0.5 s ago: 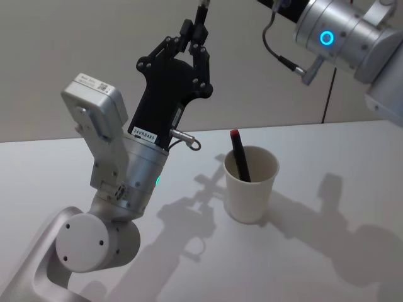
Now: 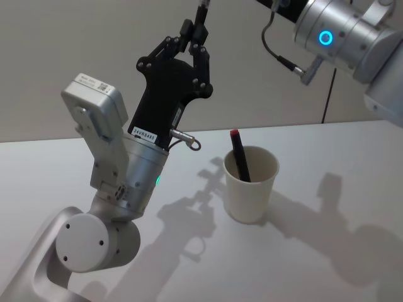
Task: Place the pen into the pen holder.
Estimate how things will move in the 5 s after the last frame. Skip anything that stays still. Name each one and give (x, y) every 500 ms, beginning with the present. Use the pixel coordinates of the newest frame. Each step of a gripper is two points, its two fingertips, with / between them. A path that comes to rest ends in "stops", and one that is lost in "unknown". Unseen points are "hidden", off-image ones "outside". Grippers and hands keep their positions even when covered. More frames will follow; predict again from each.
black ballpoint pen: (203, 5) (204, 5) (204, 5) (205, 5) (205, 5) (206, 5) (209, 13) (217, 32) (225, 52) (225, 72) (227, 80)
robot's left gripper: (192, 26)/(200, 28) (192, 26)/(200, 28) (192, 26)/(200, 28) (190, 24)/(203, 28) (179, 18)/(217, 29) (170, 17)/(226, 34) (146, 14)/(203, 33) (74, 26)/(134, 48) (21, 32)/(87, 55) (24, 38)/(88, 62) (41, 47)/(100, 71)
robot's right gripper: outside outside outside outside outside outside outside outside (237, 5)/(242, 6) (211, 43)/(216, 42) (213, 51)/(219, 50)

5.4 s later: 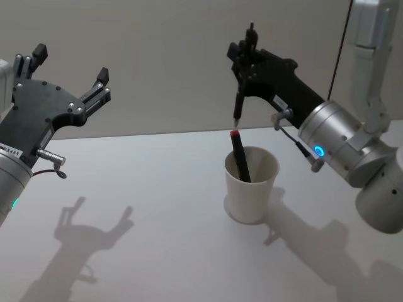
black ballpoint pen: (244, 76) (255, 94) (261, 114) (259, 136) (257, 158) (256, 162) stops
robot's left gripper: (46, 50)/(104, 74) (48, 51)/(106, 75) (48, 51)/(106, 75) (48, 51)/(106, 75) (48, 51)/(106, 75) (48, 51)/(106, 75) (48, 51)/(106, 75) (48, 51)/(106, 75) (60, 59)/(116, 81) (109, 83)/(156, 103) (155, 102)/(197, 122)
robot's right gripper: (235, 46)/(241, 44) (249, 63)/(255, 62) (253, 88)/(259, 87) (248, 98)/(264, 94) (239, 103)/(273, 94) (261, 64)/(302, 55) (306, 5)/outside outside outside (315, 64)/(362, 54) (311, 125)/(354, 112)

